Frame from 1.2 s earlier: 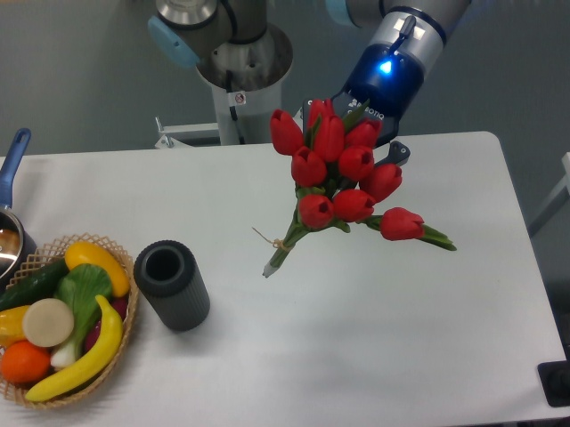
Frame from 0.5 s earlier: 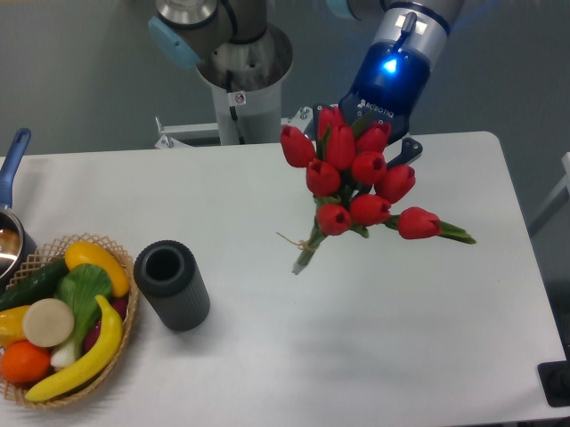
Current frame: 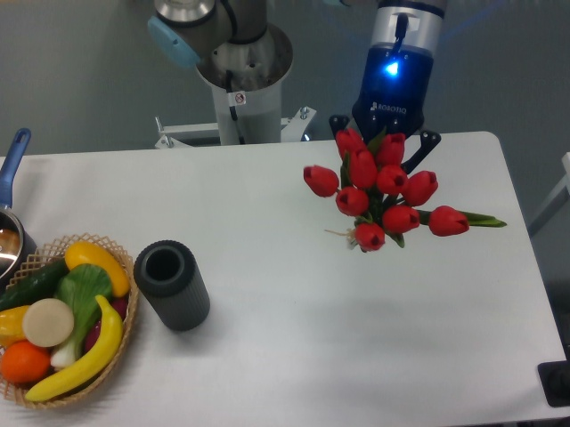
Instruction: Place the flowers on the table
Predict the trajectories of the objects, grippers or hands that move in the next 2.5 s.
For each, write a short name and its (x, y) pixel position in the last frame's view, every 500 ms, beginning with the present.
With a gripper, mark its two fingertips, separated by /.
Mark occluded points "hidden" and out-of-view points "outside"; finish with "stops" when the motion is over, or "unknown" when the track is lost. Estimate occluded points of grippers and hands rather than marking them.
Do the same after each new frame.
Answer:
bouquet of red tulips: (385, 193) (384, 226) (366, 266) (349, 288) (339, 303) (333, 305)
black two-finger gripper: (370, 183)/(388, 186) (374, 200)/(392, 202) (361, 234)/(377, 237) (348, 260)/(363, 264) (340, 273)/(366, 282) (364, 246)/(415, 259)

